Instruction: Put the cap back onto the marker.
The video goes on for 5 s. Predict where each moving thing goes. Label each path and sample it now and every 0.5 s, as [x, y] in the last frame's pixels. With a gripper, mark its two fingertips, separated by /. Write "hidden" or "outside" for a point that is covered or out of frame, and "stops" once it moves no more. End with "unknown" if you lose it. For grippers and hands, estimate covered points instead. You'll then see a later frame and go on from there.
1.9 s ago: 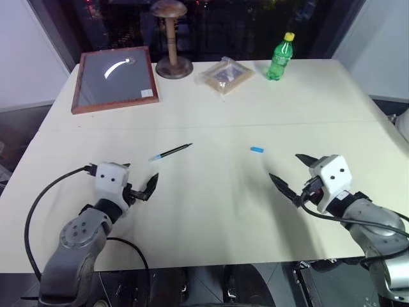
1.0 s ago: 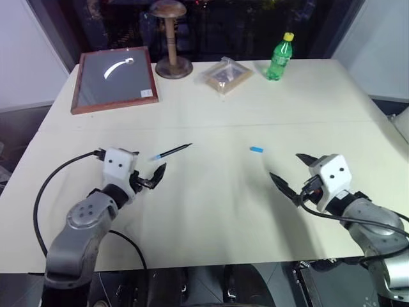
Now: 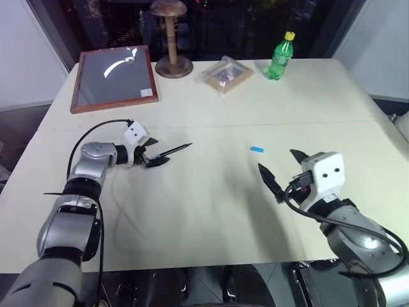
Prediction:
black marker: [171, 152] [171, 152] [171, 152] [173, 138] [169, 154] [163, 159] [161, 159] [161, 158] [169, 157] [185, 151] [186, 153]
blue marker cap: [257, 150] [257, 150] [257, 150] [255, 149] [254, 148] [253, 148] [252, 148] [251, 148] [250, 143] [240, 150] [229, 153]
left gripper: [158, 141]/[171, 159] [162, 139]/[173, 159] [170, 150]/[171, 153] [171, 137]/[172, 140] [167, 153]/[169, 157] [162, 159]/[164, 163] [160, 158]/[163, 162] [159, 157]/[161, 161] [168, 155]/[169, 159] [183, 149]/[184, 153] [183, 151]/[184, 155]
right gripper: [258, 162]/[289, 150] [258, 161]/[290, 148] [259, 156]/[292, 142] [258, 158]/[284, 143] [253, 159]/[269, 141] [252, 158]/[263, 140] [250, 158]/[260, 141] [251, 152]/[254, 146] [250, 146]/[252, 142] [240, 152]/[241, 148] [229, 155]/[230, 151]

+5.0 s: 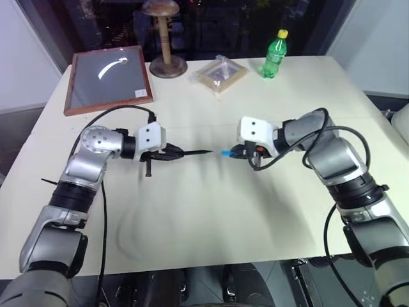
black marker: [186, 153] [187, 153] [189, 152] [189, 152] [188, 152] [187, 152] [186, 152] [188, 152] [194, 158] [171, 158] [146, 161]
blue marker cap: [229, 153] [225, 152] [221, 151] [218, 151] [216, 151] [214, 151] [212, 150] [214, 149] [221, 154] [191, 145] [158, 140]
left gripper: [183, 151]/[184, 155] [185, 151]/[186, 155] [187, 150]/[187, 154] [187, 150]/[188, 154] [186, 150]/[187, 154] [186, 150]/[186, 154] [185, 150]/[185, 153] [187, 150]/[187, 153] [193, 156]/[194, 160] [169, 157]/[172, 161] [144, 161]/[148, 163]
right gripper: [229, 155]/[230, 151] [226, 154]/[226, 150] [222, 153]/[223, 149] [219, 153]/[220, 149] [217, 153]/[218, 149] [215, 153]/[216, 149] [213, 152]/[215, 148] [215, 151]/[217, 147] [206, 171]/[206, 141] [216, 178]/[221, 150] [224, 186]/[235, 161]

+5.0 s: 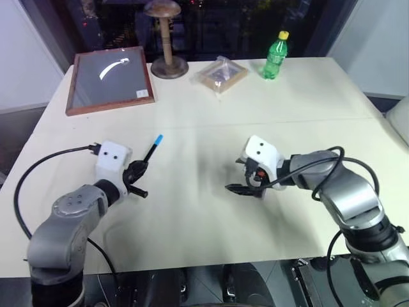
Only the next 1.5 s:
black marker: [146, 161] [140, 172] [133, 183] [130, 189]
blue marker cap: [158, 140] [151, 151] [143, 163] [138, 169]
left gripper: [144, 161]/[148, 163] [133, 169]/[148, 172] [122, 177]/[147, 182] [112, 185]/[144, 190]

